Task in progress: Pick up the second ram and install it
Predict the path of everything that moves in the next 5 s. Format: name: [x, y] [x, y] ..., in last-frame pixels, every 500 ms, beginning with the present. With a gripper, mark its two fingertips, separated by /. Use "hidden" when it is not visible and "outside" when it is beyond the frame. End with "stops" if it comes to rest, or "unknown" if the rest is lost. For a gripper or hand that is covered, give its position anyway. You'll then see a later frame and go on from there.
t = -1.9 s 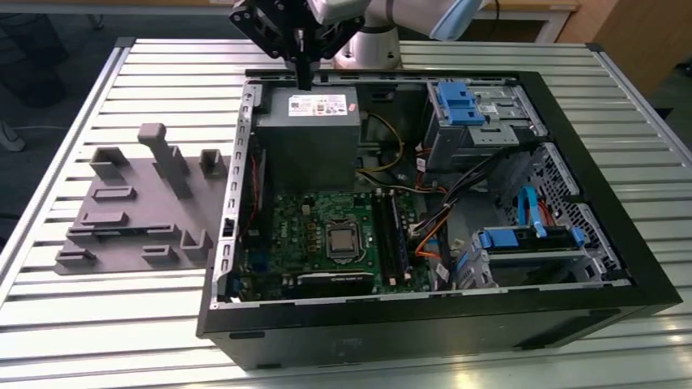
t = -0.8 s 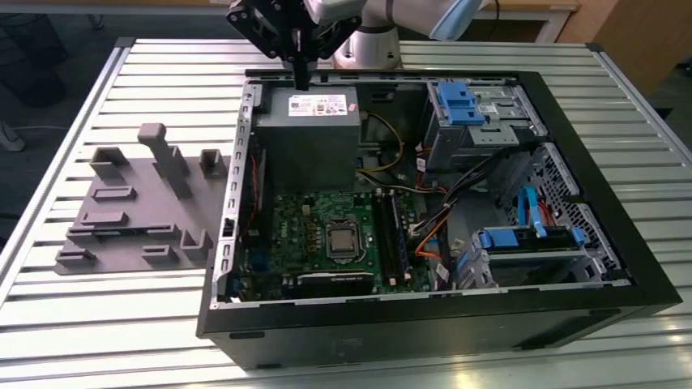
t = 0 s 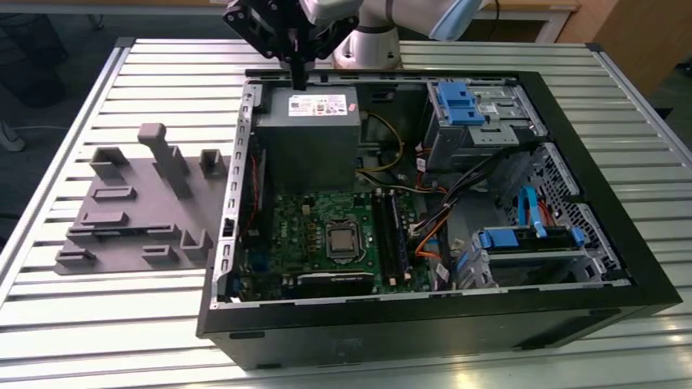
gripper: [299, 87]/[299, 87] [298, 88]/[297, 88] [296, 88]/[296, 88] [294, 88]/[294, 88] [293, 88]/[293, 88] [293, 88]/[292, 88] [290, 88]/[290, 88] [288, 88]/[287, 88] [285, 88]/[285, 88] [282, 88]/[282, 88] [278, 88]/[278, 88]

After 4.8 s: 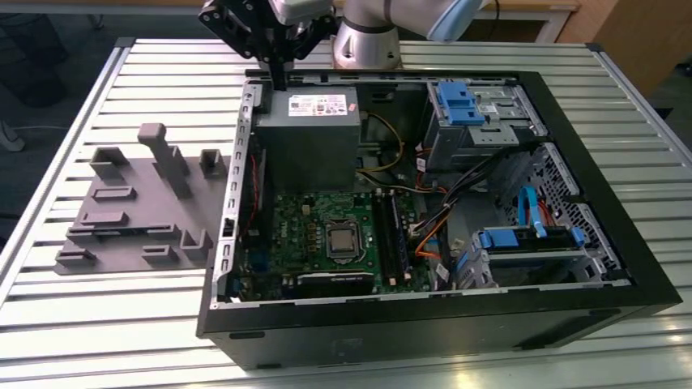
gripper: [280, 88]/[280, 88] [275, 88]/[275, 88] [274, 88]/[273, 88] [274, 88]/[273, 88] [273, 88]/[273, 88] [271, 88]/[271, 88] [269, 88]/[268, 88] [266, 88]/[266, 88] stops

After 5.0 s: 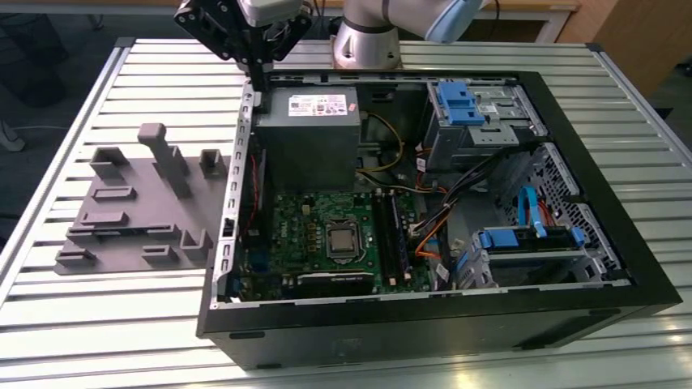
gripper: [261, 89]/[260, 89] [259, 89]/[259, 89] [257, 89]/[257, 89] [255, 90]/[255, 90] [252, 90]/[251, 90] [249, 90]/[248, 90] [246, 90]/[245, 90] [243, 91]/[242, 91] [240, 91]/[240, 91] stops

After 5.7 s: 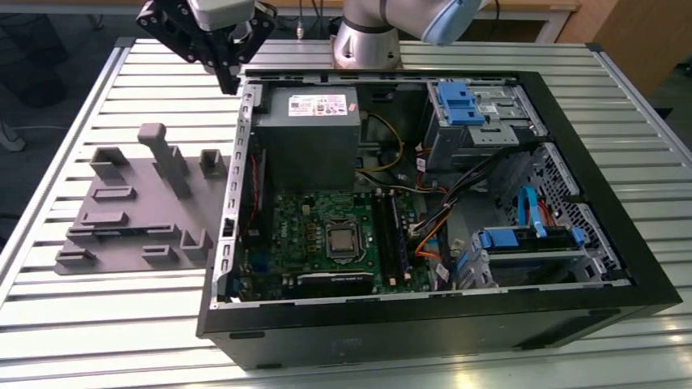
gripper: [231, 91]/[230, 91] [228, 92]/[227, 92] [224, 92]/[223, 92] [220, 92]/[220, 92] [216, 92]/[216, 92] [213, 92]/[213, 92] [209, 93]/[209, 93] [206, 93]/[205, 93] [203, 93]/[202, 93] [199, 93]/[198, 93] [195, 93]/[195, 93]

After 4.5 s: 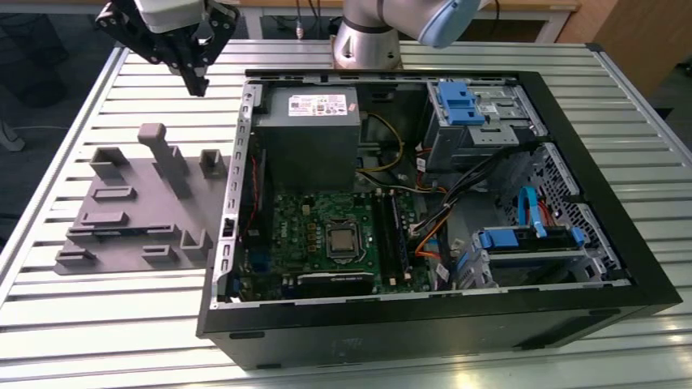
gripper: [199, 93]/[198, 93] [195, 93]/[195, 93] [192, 93]/[191, 93] [187, 93]/[186, 93] [183, 94]/[183, 94] [180, 94]/[179, 94] [176, 94]/[176, 94] [173, 94]/[172, 94] [170, 94]/[169, 94] [167, 94]/[166, 94] [162, 95]/[162, 95]

